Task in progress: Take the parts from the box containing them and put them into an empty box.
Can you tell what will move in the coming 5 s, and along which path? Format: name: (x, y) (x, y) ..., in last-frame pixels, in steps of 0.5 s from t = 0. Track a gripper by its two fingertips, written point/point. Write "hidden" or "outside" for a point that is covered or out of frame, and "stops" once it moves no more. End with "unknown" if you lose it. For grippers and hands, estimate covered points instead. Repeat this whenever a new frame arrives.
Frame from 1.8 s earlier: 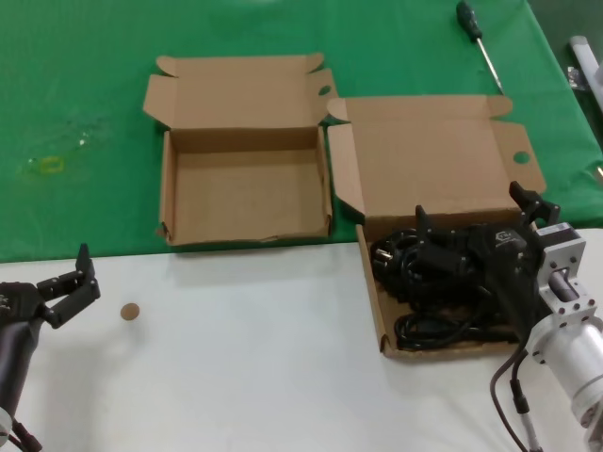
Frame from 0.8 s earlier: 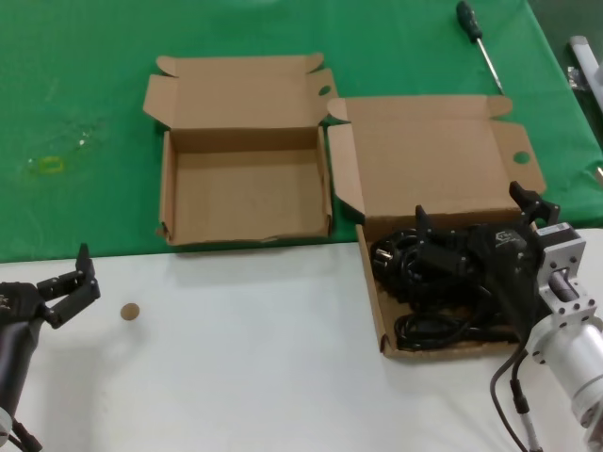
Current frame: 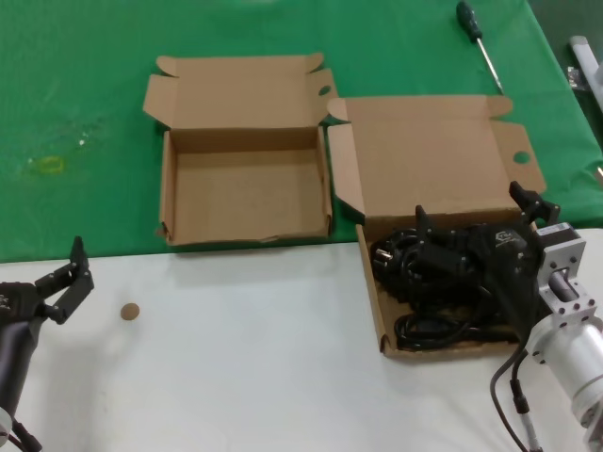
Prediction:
bundled black power cord: (449, 269) (449, 269) (449, 269) (449, 269) (449, 269) (449, 269) (449, 269) (449, 269) (447, 266) (447, 243) (439, 205)
robot's left gripper: outside/(80, 242) (4, 240)/(65, 236) (22, 236)/(49, 234) (32, 234)/(41, 233) stops
robot's right gripper: (423, 213)/(513, 189) (423, 212)/(513, 189) (435, 206)/(524, 182) (443, 204)/(524, 153) (466, 258)/(507, 169) (510, 295)/(499, 196) (496, 308)/(476, 217) (485, 290)/(470, 223) (477, 282)/(468, 242) (473, 258)/(470, 240) (466, 213)/(465, 202)

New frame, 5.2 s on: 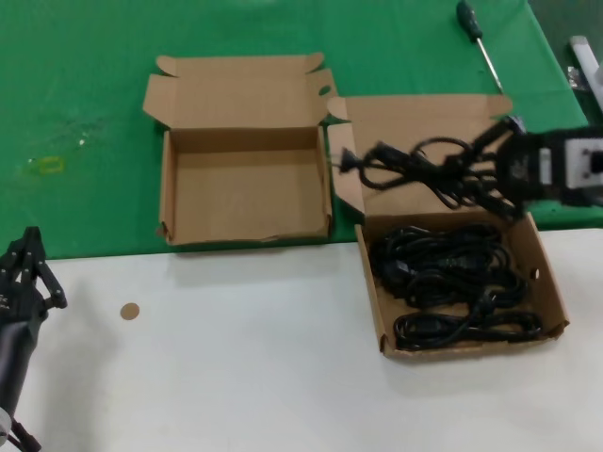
bundled black power cord: (423, 172) (305, 149) (240, 152) (241, 158) (251, 172) (254, 173) stops
robot's left gripper: (32, 234)/(40, 233) (32, 234)/(40, 233) (32, 234)/(40, 233) (32, 234)/(40, 233) (32, 234)/(40, 233) (32, 234)/(40, 233) (32, 234)/(40, 233) (27, 235)/(45, 234) (15, 237)/(56, 235) outside/(76, 240) outside/(83, 244)
robot's right gripper: (440, 183)/(439, 172) (331, 159)/(330, 148) (264, 160)/(264, 150) (258, 165)/(257, 155) (264, 175)/(262, 157) (287, 172)/(287, 123) (308, 165)/(316, 87) (306, 176)/(327, 87) (309, 184)/(352, 101) (327, 189)/(390, 120) (361, 197)/(439, 146)

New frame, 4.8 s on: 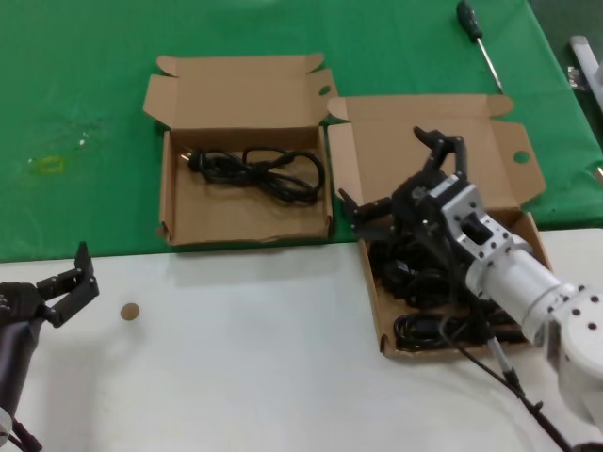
robot's right gripper: (346, 193)/(418, 134) (388, 203)/(472, 164) (426, 213)/(515, 190) stops

